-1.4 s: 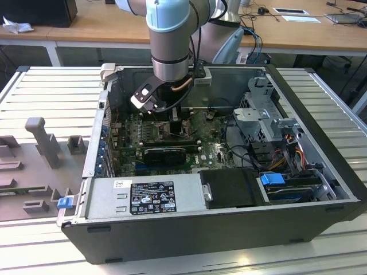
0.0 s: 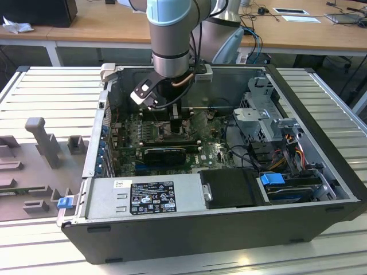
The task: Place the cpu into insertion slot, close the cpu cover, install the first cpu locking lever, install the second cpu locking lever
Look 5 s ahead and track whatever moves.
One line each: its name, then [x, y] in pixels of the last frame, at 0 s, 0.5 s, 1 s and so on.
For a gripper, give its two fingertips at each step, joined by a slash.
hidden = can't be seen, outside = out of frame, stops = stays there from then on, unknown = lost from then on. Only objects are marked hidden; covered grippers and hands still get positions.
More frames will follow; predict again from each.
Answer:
gripper: [175, 133]/[175, 126] [175, 128]/[175, 128] [175, 127]/[175, 127] [176, 127]/[176, 127] [177, 127]/[177, 127] [177, 126]/[177, 126] [177, 125]/[177, 125] [178, 124]/[178, 124] stops

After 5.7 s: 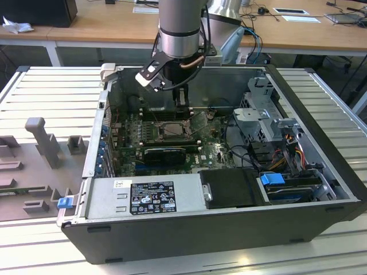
gripper: [179, 120]/[179, 120] [180, 116]/[180, 116] [182, 116]/[182, 116] [183, 116]/[183, 116] [183, 116]/[183, 116] [184, 116]/[184, 116] [187, 116]/[187, 116] [188, 116]/[188, 116] [190, 116]/[190, 116] [193, 116]/[193, 116] [194, 116]/[194, 116]

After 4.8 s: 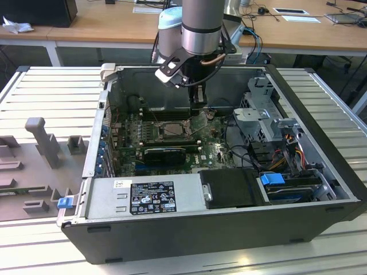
gripper: [194, 116]/[194, 116] [195, 116]/[195, 115] [196, 116]/[196, 115] [199, 116]/[199, 115] [202, 116]/[202, 116] [206, 116]/[206, 116] [208, 116]/[208, 116] [209, 116]/[209, 116] [211, 117]/[211, 117] [214, 118]/[214, 118] [213, 120]/[213, 119]

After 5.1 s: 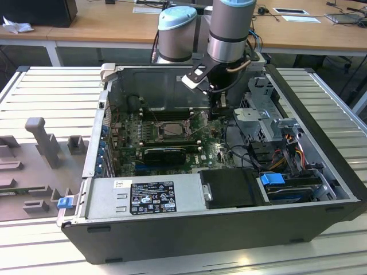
metal cpu socket cover: [197, 123] [195, 122] [194, 121] [193, 121] [191, 120] [190, 120] stops
gripper: [212, 119]/[212, 119] [209, 119]/[209, 119] [206, 119]/[206, 119] [205, 119]/[205, 119] [204, 119]/[204, 119] [202, 119]/[202, 119] [201, 119]/[201, 119] [201, 119]/[201, 119] stops

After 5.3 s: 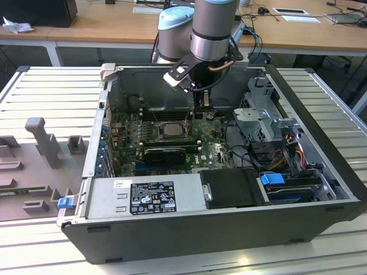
metal cpu socket cover: [188, 120] [187, 120] [187, 120] [187, 120] [186, 120] [185, 120] [181, 123] [173, 128] stops
gripper: [198, 119]/[198, 119] [197, 119]/[197, 119] [196, 119]/[196, 119] [195, 119]/[195, 119] [194, 119]/[194, 119] [194, 119]/[194, 119] [192, 119]/[192, 119] [191, 119]/[191, 119] [189, 119]/[189, 119] [188, 119]/[188, 119] [185, 119]/[185, 119]

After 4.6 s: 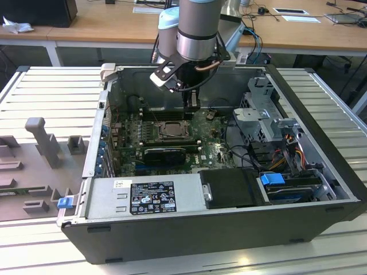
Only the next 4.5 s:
gripper: [187, 119]/[187, 119] [185, 119]/[185, 119] [181, 120]/[181, 120] [177, 120]/[177, 120] [175, 120]/[175, 120] [174, 120]/[174, 120] [174, 119]/[174, 119] stops

